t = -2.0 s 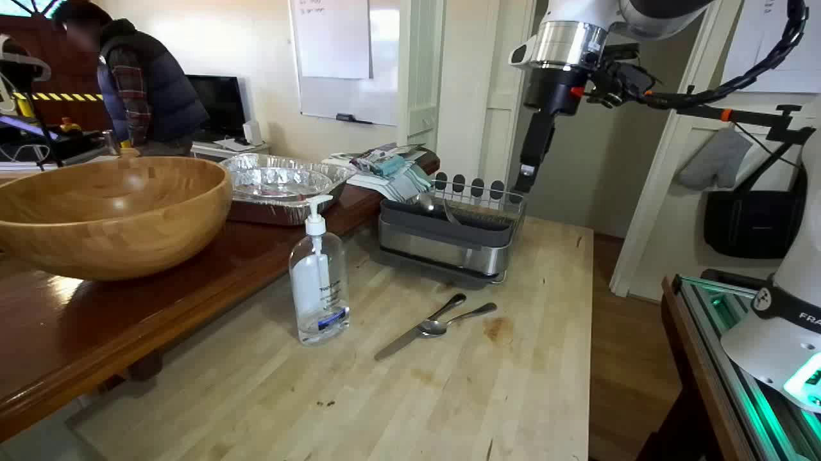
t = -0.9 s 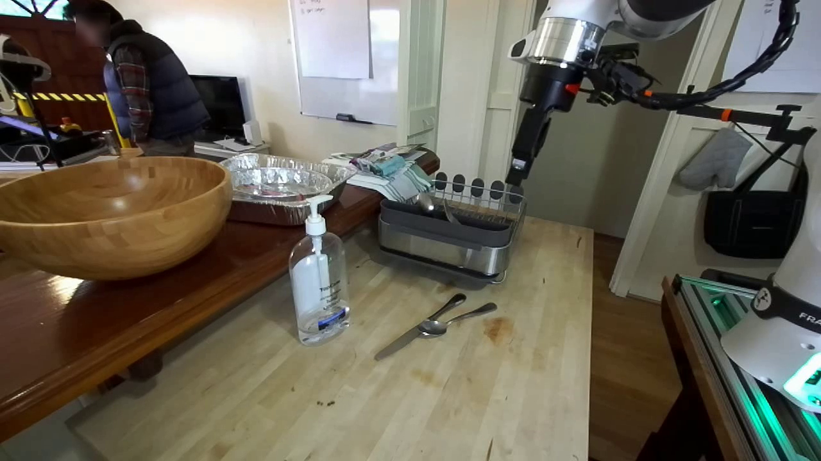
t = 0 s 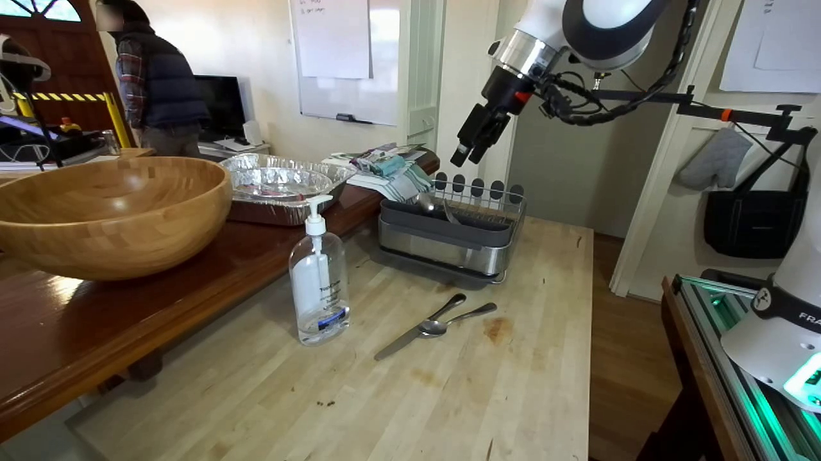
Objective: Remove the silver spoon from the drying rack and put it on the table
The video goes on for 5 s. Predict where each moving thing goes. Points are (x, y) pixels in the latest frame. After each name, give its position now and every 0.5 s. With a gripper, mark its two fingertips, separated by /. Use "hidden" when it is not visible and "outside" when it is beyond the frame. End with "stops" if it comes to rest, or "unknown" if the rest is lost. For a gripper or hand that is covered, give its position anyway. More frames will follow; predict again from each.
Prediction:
gripper: (472, 162)/(456, 166) (454, 172)/(436, 176) (444, 180)/(424, 185) (436, 187)/(415, 193) (431, 194)/(411, 200) (421, 199)/(412, 202) (415, 192)/(414, 192) (417, 189)/(411, 191) (426, 193)/(405, 195) (431, 206)/(403, 207) (421, 213)/(411, 214)

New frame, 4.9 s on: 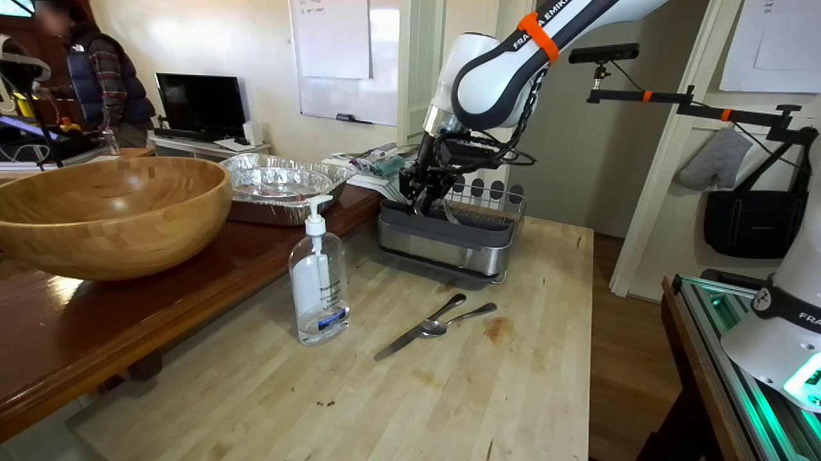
silver spoon: (434, 223) (431, 221) (428, 220) (425, 205) (422, 182) (429, 172) (448, 167) (465, 169) (481, 186) (498, 208) (503, 238)
gripper: (424, 213)/(408, 213) (418, 210)/(415, 211) (416, 203)/(415, 203) (411, 187)/(410, 187) (413, 159)/(412, 159) (421, 150)/(420, 150) (441, 149)/(441, 150) (456, 151)/(456, 152) (476, 175)/(476, 177) (496, 200)/(496, 201) (500, 233)/(501, 234)

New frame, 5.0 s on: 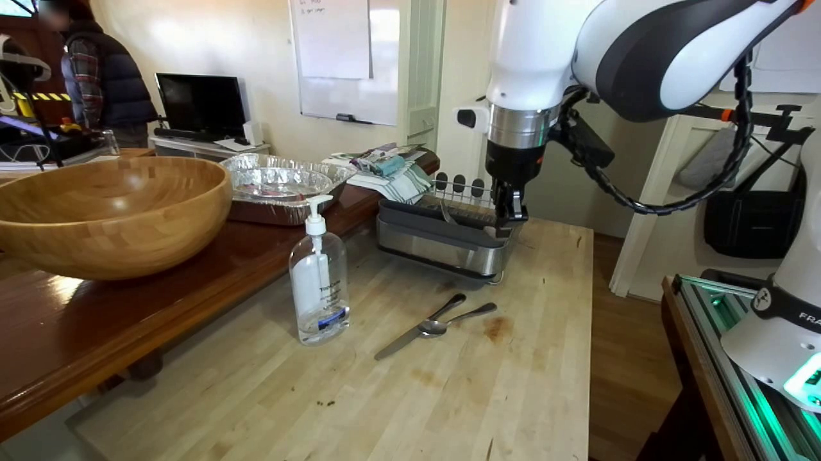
silver spoon: (503, 238) (498, 269) (490, 294) (484, 304) (480, 310) (477, 314) stops
gripper: (500, 233)/(501, 234) (490, 266)/(491, 267) (480, 291)/(480, 292) (471, 307)/(471, 308) (460, 313)/(460, 315) (455, 318)/(456, 319) (453, 321)/(454, 323) (452, 314)/(456, 332) (444, 298)/(452, 336) (436, 279)/(435, 317) (439, 240)/(427, 271)

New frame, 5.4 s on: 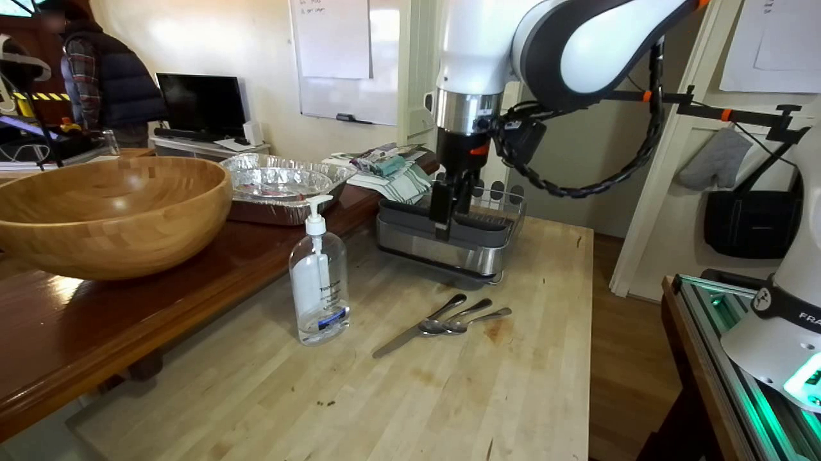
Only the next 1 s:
gripper: (461, 213)/(443, 238) (488, 177)/(468, 193) (499, 160)/(479, 173)

